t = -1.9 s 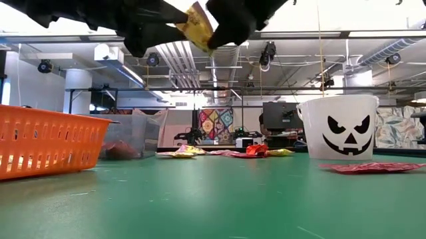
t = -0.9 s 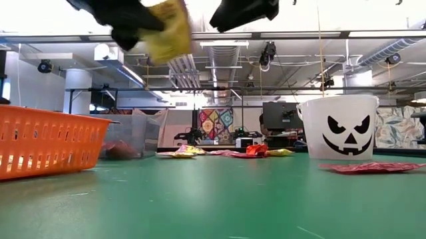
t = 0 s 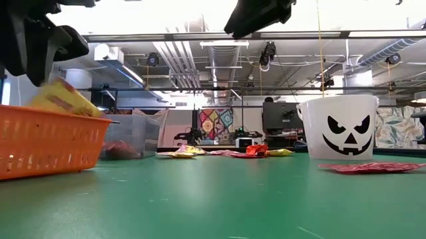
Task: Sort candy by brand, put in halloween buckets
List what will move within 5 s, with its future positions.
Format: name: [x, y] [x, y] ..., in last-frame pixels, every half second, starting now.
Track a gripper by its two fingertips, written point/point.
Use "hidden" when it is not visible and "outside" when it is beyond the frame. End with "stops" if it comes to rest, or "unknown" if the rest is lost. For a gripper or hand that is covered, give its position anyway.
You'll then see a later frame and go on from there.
red candy packet: [373, 168] [373, 168] [373, 168] [372, 167] [351, 150] [324, 127] hidden hidden hidden hidden hidden
robot's left gripper: [36, 84]/[19, 76] [43, 59]/[20, 43] [106, 42]/[98, 38] [115, 36]/[108, 33] [120, 34]/[113, 32] [122, 34]/[115, 33] [126, 30]/[119, 27] [126, 29]/[120, 27] [129, 23]/[124, 21] outside outside
robot's right gripper: [228, 33]/[235, 38] [274, 57]/[272, 67] [369, 141]/[351, 141] [383, 167]/[366, 164] [368, 179]/[368, 179] [310, 117]/[310, 117] [307, 71]/[307, 71] [329, 88]/[331, 88] [287, 61]/[293, 63] [252, 101]/[255, 102] [257, 141]/[259, 139]

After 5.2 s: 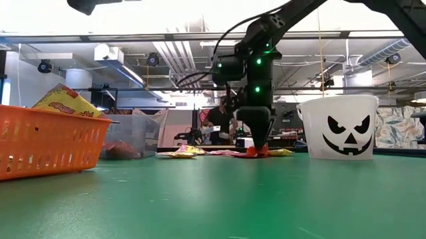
orange-red wrapped candy: [257, 151] [256, 143] [213, 67] [189, 16] [173, 24] [141, 56] [127, 118] [130, 145] stops
red candy packet: [246, 155] [237, 155] stops
robot's left gripper: outside [121, 8]/[115, 1] [139, 22]/[134, 16] [176, 8]/outside [184, 9]/[183, 8] [140, 59]/[140, 60] [122, 98]/[124, 100] [122, 95]/[126, 98] [122, 49]/[109, 40] [129, 33]/[122, 29] [130, 33]/[125, 29]
robot's right gripper: [260, 150]/[262, 147] [258, 141]/[258, 141] [207, 43]/[207, 44] [194, 8]/[194, 9] [189, 8]/[187, 13] [215, 61]/[219, 67] [219, 66]/[224, 71] [238, 77]/[242, 80] [233, 115]/[241, 116] [236, 147]/[244, 146] [235, 156]/[240, 155]

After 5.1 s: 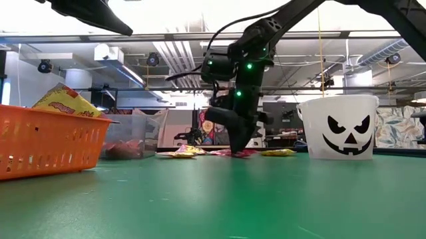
red candy packet: [238, 153] [234, 114] [251, 133] [264, 157] [264, 158] [264, 158] [261, 148] [313, 83] hidden hidden hidden
robot's right gripper: [236, 156]/[239, 155] [231, 129]/[232, 129] [256, 68]/[256, 68] [282, 73]/[282, 73] [258, 131]/[257, 129] [265, 169]/[264, 165] [259, 153]/[259, 153] [302, 75]/[303, 75] [326, 82]/[332, 80] [399, 47]/[387, 64] outside

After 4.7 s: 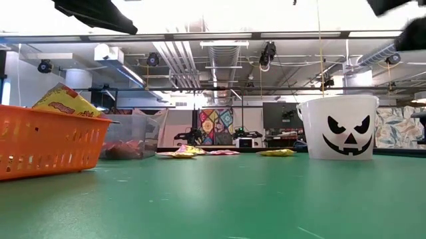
yellow candy packet: hidden hidden [389, 104] [260, 31] [210, 21] [160, 25] [103, 28] [37, 60] hidden hidden hidden
robot's left gripper: [135, 31]/[131, 25] [136, 30]/[131, 24] [138, 32]/[134, 27] [181, 10]/[180, 3] [193, 5]/outside [195, 11]/[197, 7] [170, 2]/[170, 2] [31, 60]/[31, 59] [41, 76]/[25, 71] [100, 54]/[92, 54] [101, 55]/[93, 54]
robot's right gripper: outside outside outside [256, 30]/[256, 30] [221, 22]/[221, 22] [216, 20]/[216, 20] [213, 12]/[216, 14] [223, 40]/[228, 41] [261, 59]/[266, 65] outside outside

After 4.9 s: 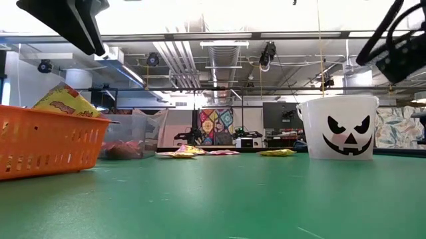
orange-red wrapped candy: hidden hidden hidden hidden [422, 152] [337, 83] [238, 27] [200, 21] [175, 27] [134, 76] [124, 126]
robot's left gripper: [101, 55]/[93, 54] [105, 53]/[97, 52] [110, 51]/[104, 51] [111, 53]/[105, 53] [111, 54]/[105, 54] [143, 36]/[136, 35] [195, 15]/[196, 8] [201, 7]/[203, 1] [192, 12]/[192, 12] [134, 77]/[135, 78] [128, 96]/[131, 97]
robot's right gripper: outside outside outside outside outside [361, 84]/[361, 84] [234, 16]/[234, 16] [199, 16]/[199, 16] [210, 21]/[213, 24] [210, 54]/[218, 59] [195, 96]/[205, 101]

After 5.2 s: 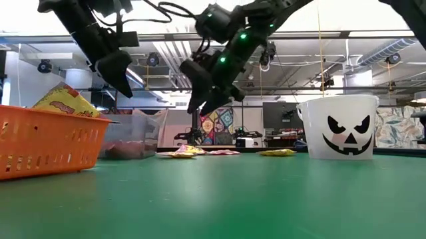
yellow candy packet: [177, 155] [177, 155] [177, 154] [181, 131] [142, 85] [81, 75] [60, 97] [57, 103] stops
robot's left gripper: [128, 95]/[130, 96] [128, 62]/[131, 60] [133, 41]/[134, 37] [134, 46]/[136, 42] [131, 25]/[129, 17] outside [134, 3]/outside [132, 10]/[131, 1] [132, 13]/[130, 5] stops
robot's right gripper: [190, 111]/[201, 113] [182, 146]/[194, 148] [187, 158]/[193, 158] [201, 139]/[201, 139] [150, 80]/[150, 81] [105, 89]/[107, 90] [95, 84]/[101, 88] [141, 76]/[152, 83] [214, 92]/[224, 96] [210, 131]/[219, 132] [213, 151]/[218, 148]

